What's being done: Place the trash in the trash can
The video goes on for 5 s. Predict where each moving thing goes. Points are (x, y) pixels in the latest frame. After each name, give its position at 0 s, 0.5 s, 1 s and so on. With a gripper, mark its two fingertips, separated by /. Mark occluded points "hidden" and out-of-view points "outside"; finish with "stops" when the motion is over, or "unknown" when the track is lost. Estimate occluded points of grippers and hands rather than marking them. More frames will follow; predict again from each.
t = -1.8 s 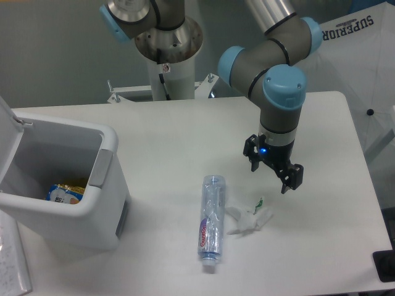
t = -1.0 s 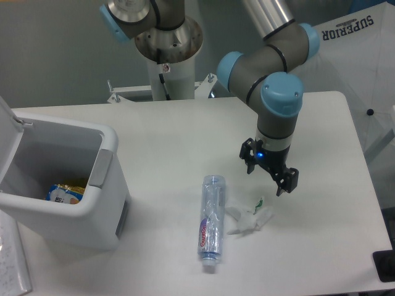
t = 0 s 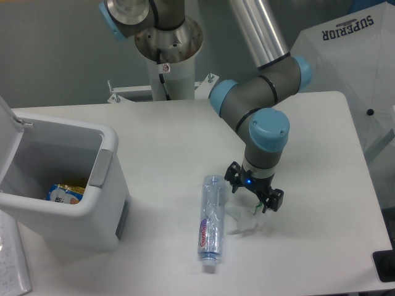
crumpled white wrapper: (249, 219) (249, 219) (249, 219) (248, 219) (250, 221) (233, 223) (201, 222) (169, 221) (78, 180) (47, 173) (54, 187)
gripper: (265, 209)/(237, 192) (279, 200)/(251, 183) (280, 203)/(252, 186) (272, 215)/(249, 198) (263, 209)/(263, 209) (268, 209)/(268, 209) (257, 223)/(257, 223) (183, 214)/(183, 214) (82, 179)/(82, 179) (70, 174)/(44, 149) (86, 175)/(52, 142)

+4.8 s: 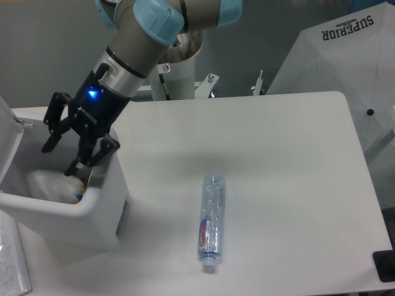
clear plastic bottle: (212, 220) (212, 220) (212, 220) (212, 220) (212, 220) (212, 220) (212, 220) (212, 220) (211, 221) (210, 222) (204, 231)
gripper: (76, 175)/(44, 142) (117, 178)/(77, 147) (158, 229)/(113, 201) (222, 250)/(181, 238) (227, 262)/(187, 257) (217, 257)/(181, 253) (221, 258)/(186, 254) (223, 263)/(188, 259) (215, 263)/(195, 261) (205, 262)/(202, 262) (196, 278)/(195, 278)

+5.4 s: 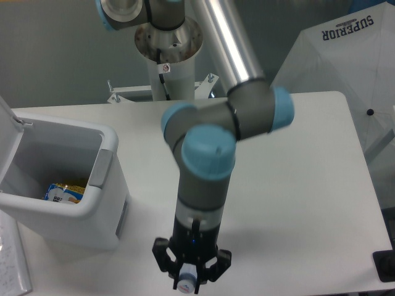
clear plastic bottle: (196, 243) (170, 225) (110, 185) (49, 158) (17, 157) (18, 159) (42, 177) (49, 170) (51, 165) stops
gripper: (188, 289)/(188, 289) (156, 250)/(155, 250) (85, 199)/(84, 197) outside outside outside outside (63, 205)/(26, 161) (221, 199)/(173, 166) (310, 210)/(261, 193) (314, 210)/(270, 200)

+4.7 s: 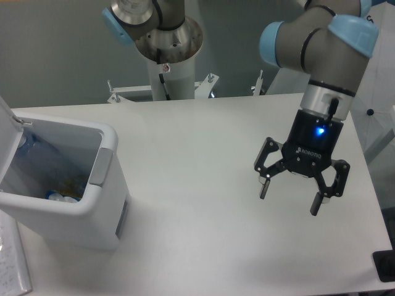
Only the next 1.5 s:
gripper: (312, 213)/(265, 198) (307, 213)/(264, 203) (301, 199)/(267, 182) (301, 198)/(267, 181)

